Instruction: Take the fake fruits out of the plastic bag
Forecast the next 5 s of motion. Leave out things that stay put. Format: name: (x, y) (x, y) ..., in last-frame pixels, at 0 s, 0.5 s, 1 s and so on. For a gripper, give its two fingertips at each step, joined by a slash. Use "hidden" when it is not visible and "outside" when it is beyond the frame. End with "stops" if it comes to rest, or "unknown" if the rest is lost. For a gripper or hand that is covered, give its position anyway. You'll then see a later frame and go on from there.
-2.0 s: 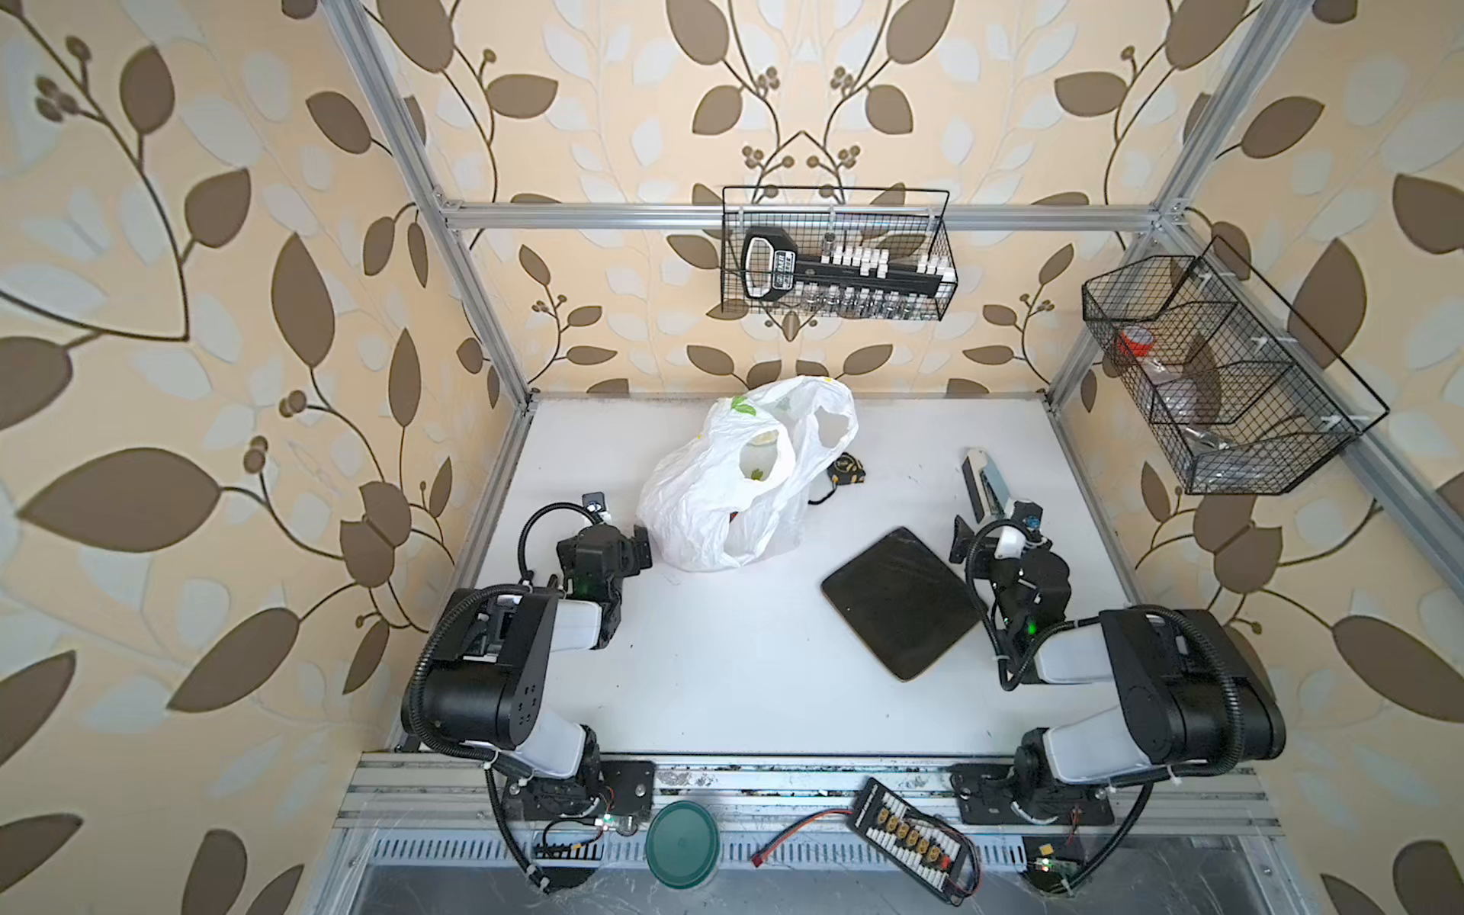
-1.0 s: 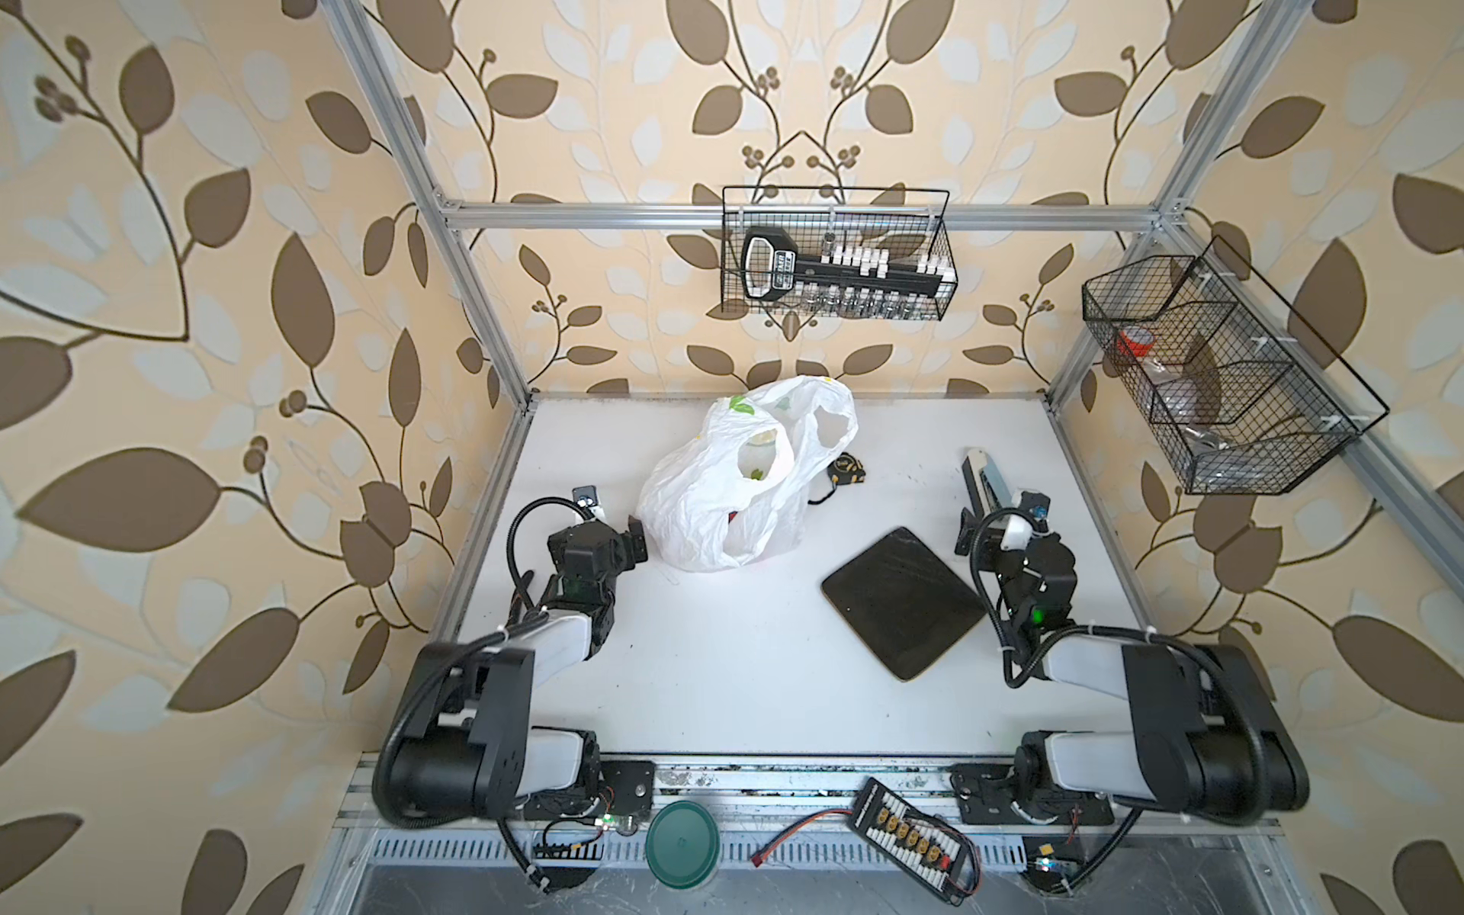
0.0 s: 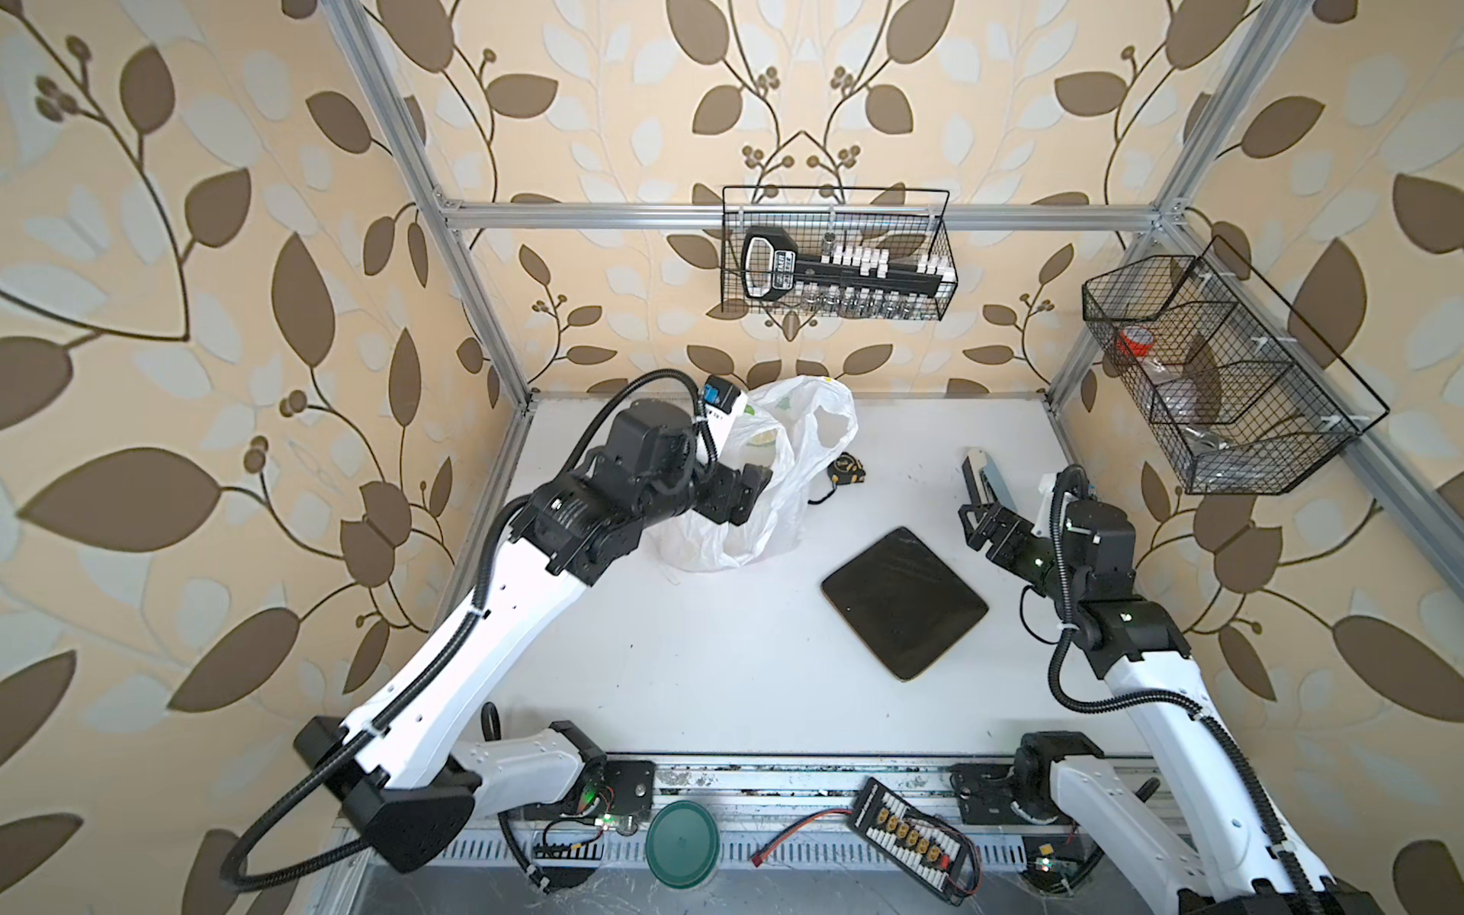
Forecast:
white plastic bag: (743, 474) (743, 474) (743, 474) (743, 474) (746, 479) (757, 495) (756, 514) (759, 533) (757, 544) stops
robot's left gripper: (717, 449)/(768, 475) (760, 444)/(804, 442) (762, 433)/(800, 424) (769, 440)/(794, 433) (766, 435)/(767, 434) (738, 465)/(739, 464) (710, 519)/(711, 518) (686, 582)/(687, 581) stops
robot's right gripper: (962, 510)/(1004, 534) (967, 511)/(1009, 535) (976, 512)/(1019, 536) (979, 515)/(1023, 540) (978, 506)/(1023, 528) (877, 455)/(911, 454) (734, 517)/(761, 508) (773, 583)/(805, 577) (745, 536)/(779, 537) (753, 541)/(787, 550) (755, 549)/(780, 555)

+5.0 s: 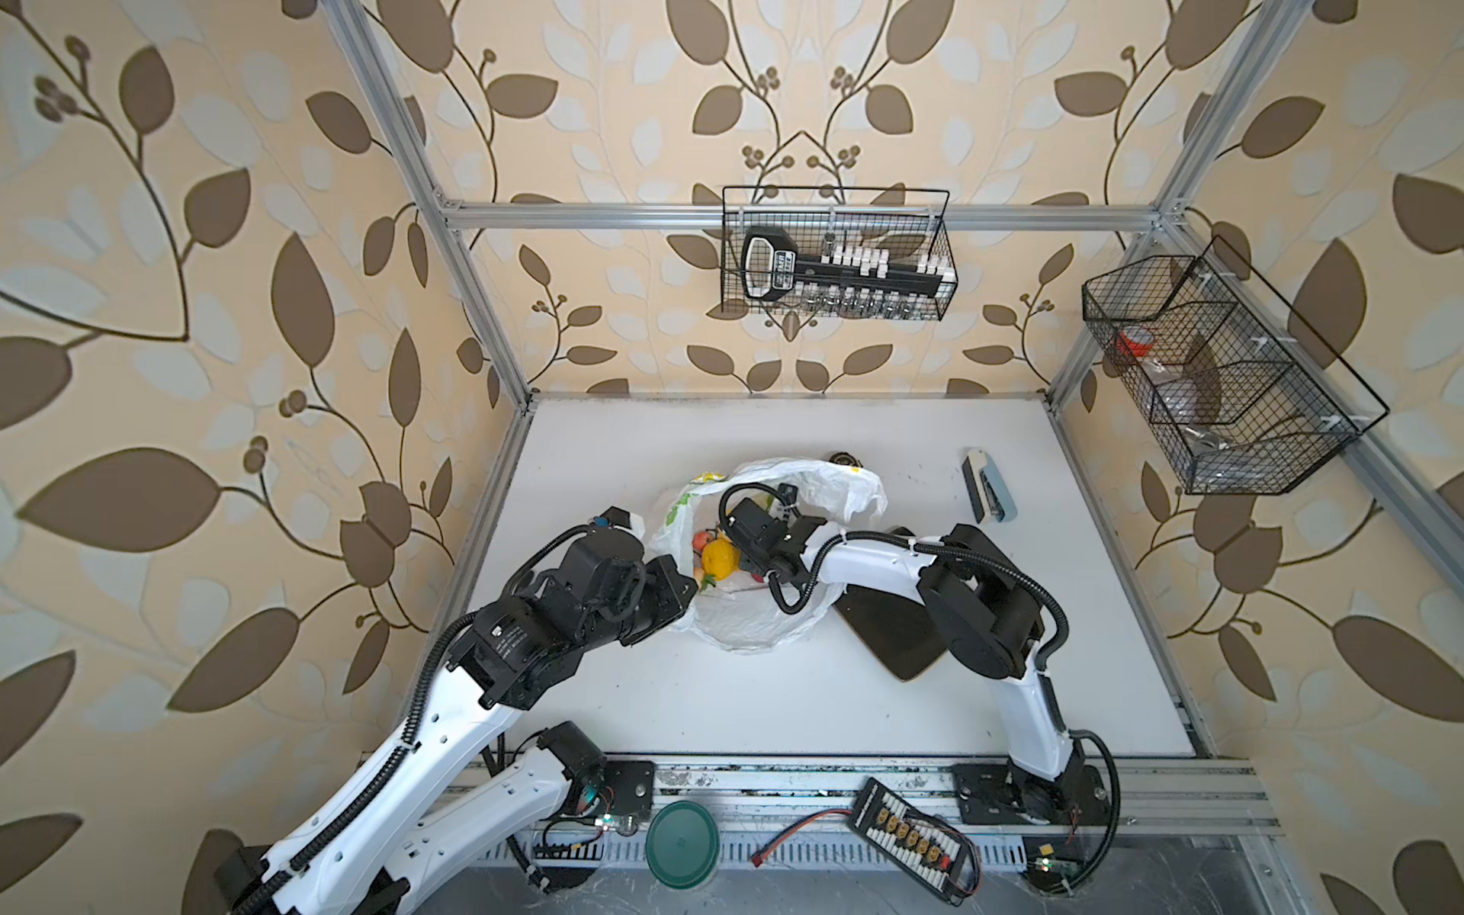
red fake strawberry: (757, 572) hidden (791, 592) (881, 615) hidden hidden (860, 583) hidden hidden (860, 583) hidden
robot's right gripper: (755, 549)/(780, 555) (736, 539)/(761, 541) (774, 583)/(797, 571) (885, 606)/(911, 611) (862, 583)/(886, 590) (853, 574)/(894, 585) (841, 552)/(872, 546) (719, 545)/(759, 542) (719, 521)/(763, 534) (731, 519)/(757, 528) (736, 526)/(761, 531)

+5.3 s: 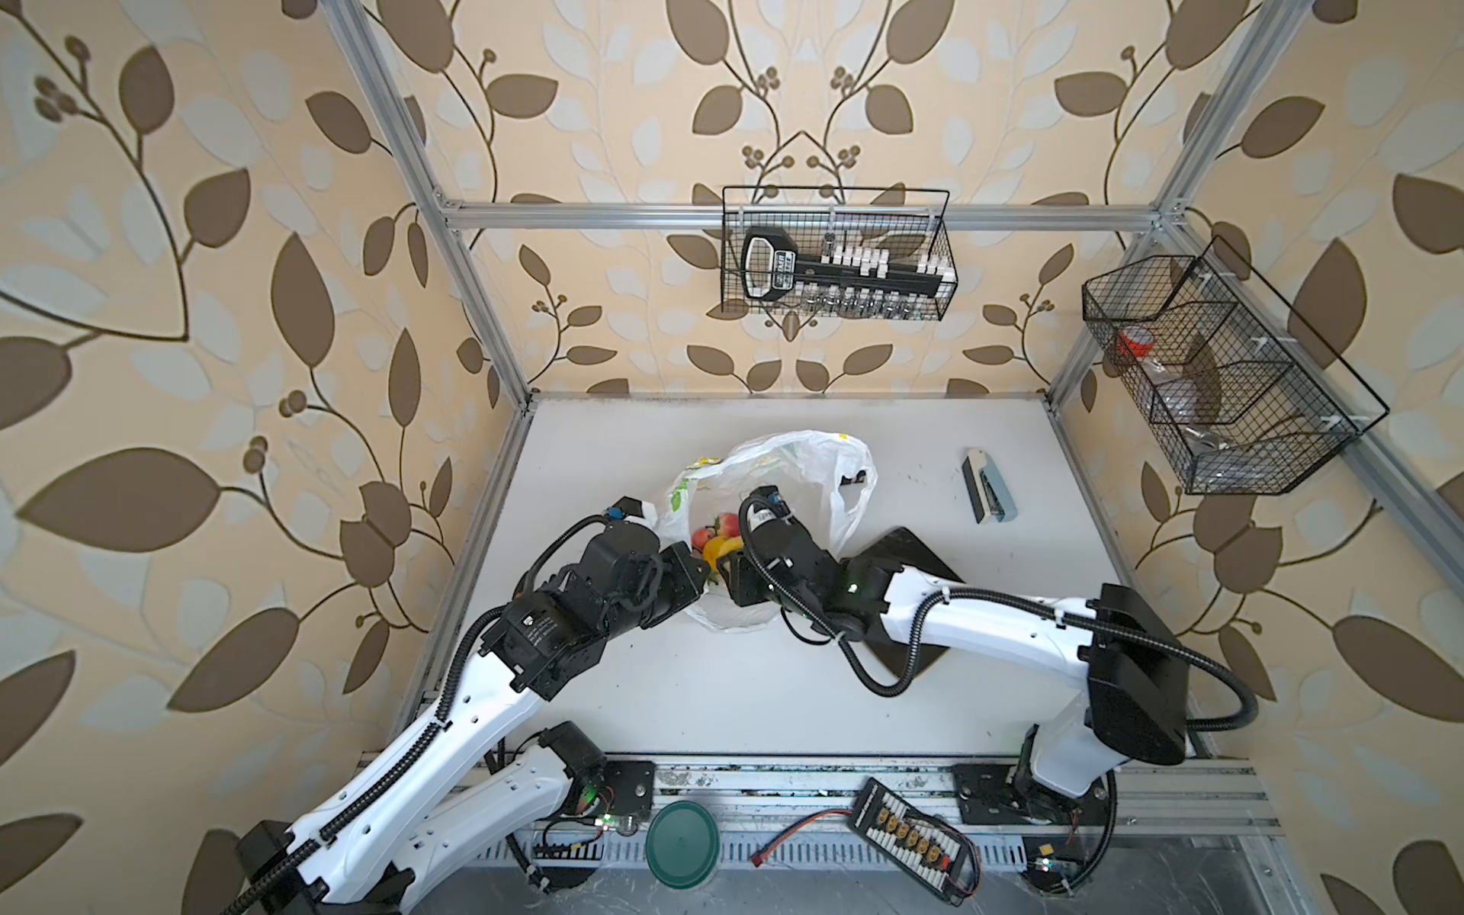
white plastic bag: (764, 528) (764, 528) (764, 528) (764, 528) (762, 530) (760, 531) (758, 535) (757, 539) (755, 540) (753, 574) (754, 592)
yellow fake lemon with leaves: (730, 551) (785, 576) (908, 606) hidden (885, 608) hidden (887, 608) (887, 608) (887, 608) hidden hidden
yellow-orange fake pear: (723, 554) (725, 554) (725, 554) (725, 554) (725, 554) (725, 554) (724, 554) (721, 558) (721, 560) (724, 571) (728, 597)
robot's right gripper: (721, 562)/(747, 558) (767, 599)/(796, 584) (893, 619)/(925, 619) (877, 604)/(905, 610) (865, 613)/(906, 620) (838, 569)/(875, 557) (720, 572)/(750, 548) (702, 561)/(735, 538) (706, 554)/(731, 538) (707, 569)/(731, 548) (726, 600)/(749, 577)

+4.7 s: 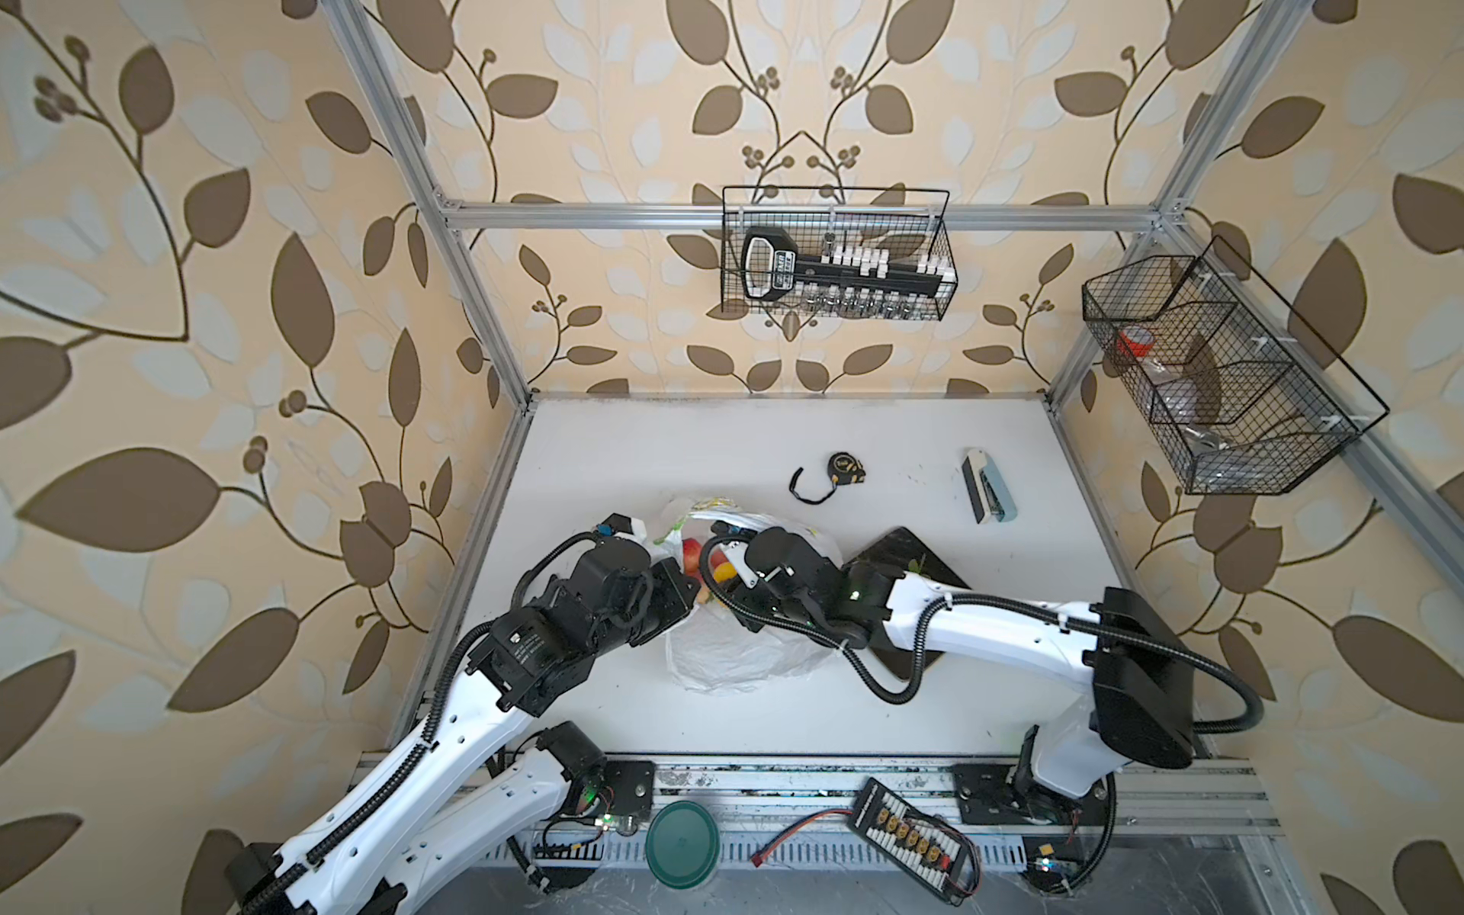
yellow-orange fake pear: (725, 576) (730, 611) (737, 638) (893, 520) (948, 590) (941, 616) (937, 610) (936, 608) (936, 608) hidden hidden
robot's right gripper: (716, 588)/(739, 565) (718, 618)/(738, 593) (722, 652)/(733, 616) (865, 496)/(892, 482) (951, 580)/(978, 596) (931, 587)/(958, 611) (945, 547)/(978, 572) (829, 544)/(854, 523) (712, 651)/(729, 618) (702, 612)/(726, 582) (674, 593)/(699, 563)

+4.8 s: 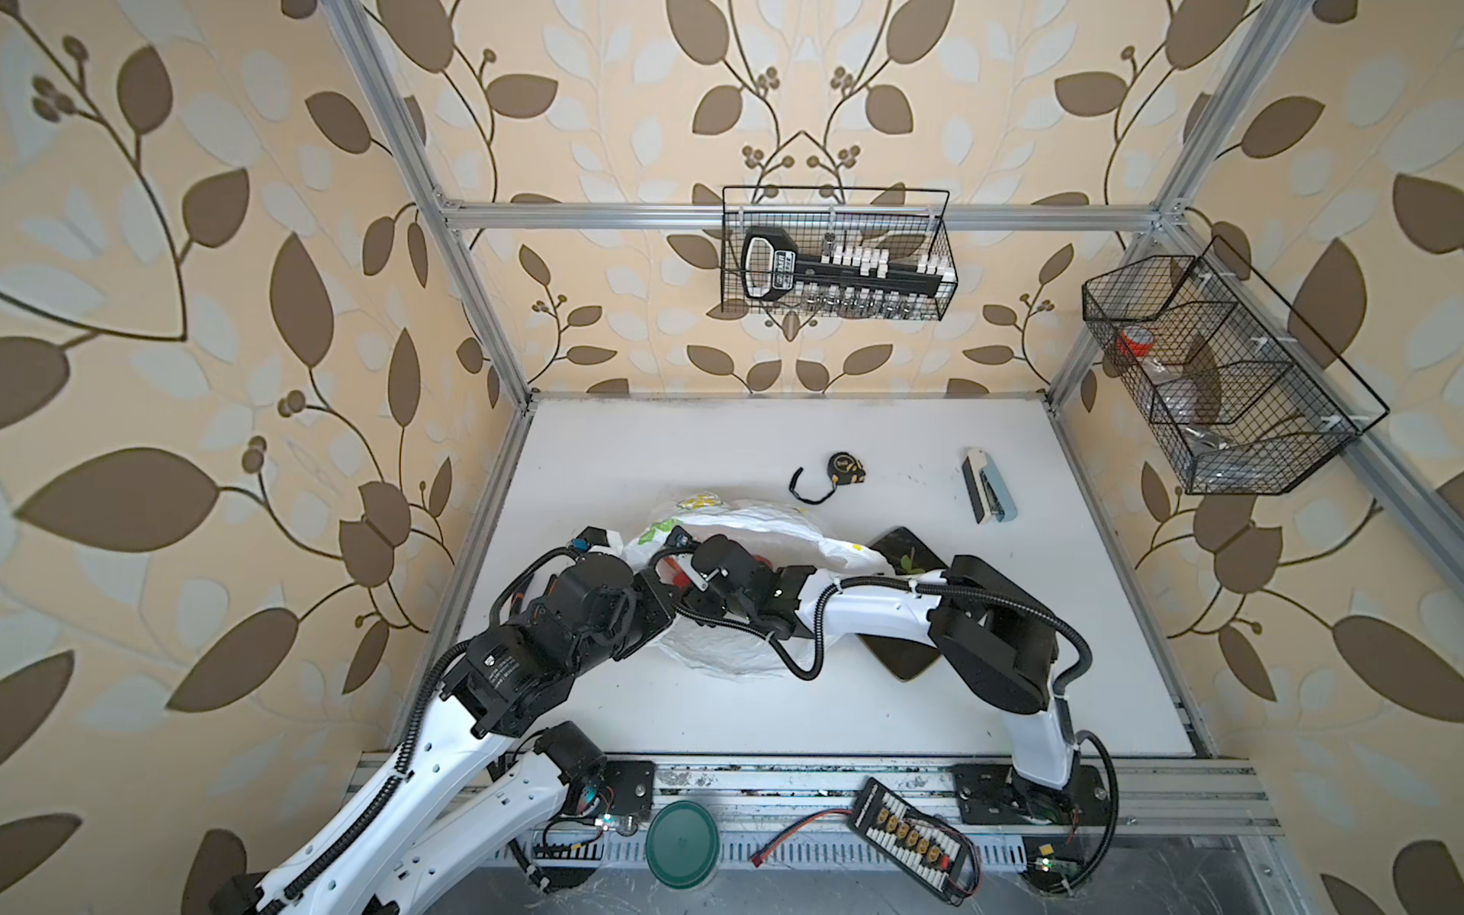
red fake strawberry: (682, 579) (682, 580) (682, 581) (723, 591) (792, 584) (912, 506) (933, 551) (917, 552) (913, 554) hidden (913, 554)
robot's right gripper: (677, 592)/(703, 562) (683, 598)/(703, 574) (681, 595)/(696, 576) (712, 628)/(724, 606) (770, 608)/(784, 583) (939, 510)/(962, 512) (921, 555)/(940, 562) (903, 554)/(932, 565) (926, 519)/(958, 528) (805, 568)/(830, 539) (719, 621)/(749, 595)

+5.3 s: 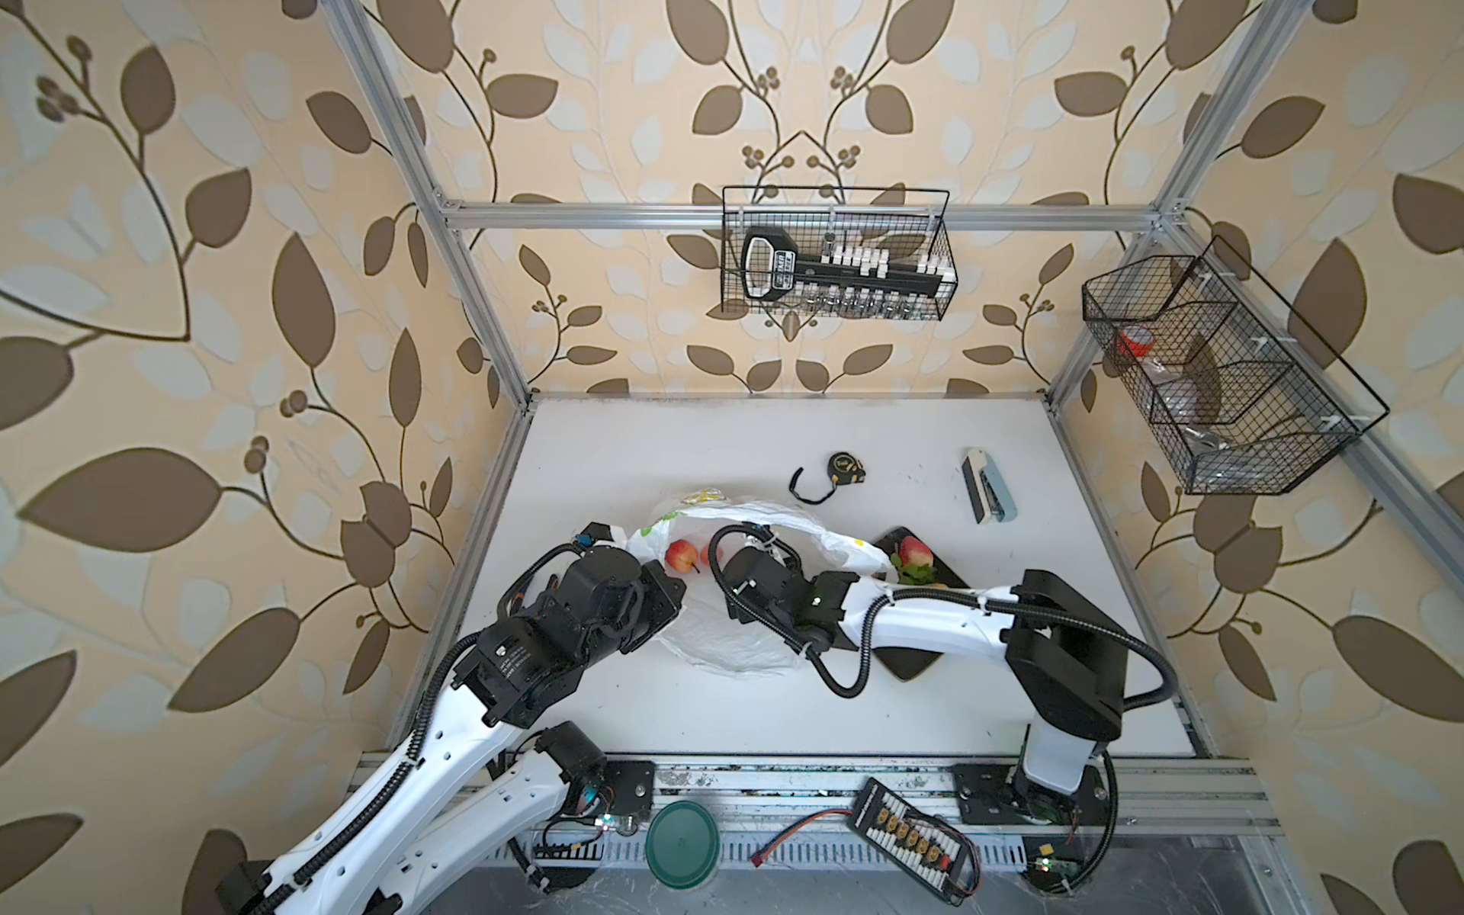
red fake strawberry: hidden hidden hidden hidden (754, 605) (845, 594) (924, 611) hidden hidden (906, 647) (906, 647)
robot's right gripper: (729, 580)/(772, 568) (730, 558)/(773, 555) (740, 562)/(766, 559) (724, 570)/(750, 560) (740, 629)/(760, 604) (834, 608)/(856, 589) (907, 623)/(933, 626) (899, 651)/(928, 657) (890, 641)/(927, 650) (914, 564)/(952, 574) (822, 566)/(848, 540)

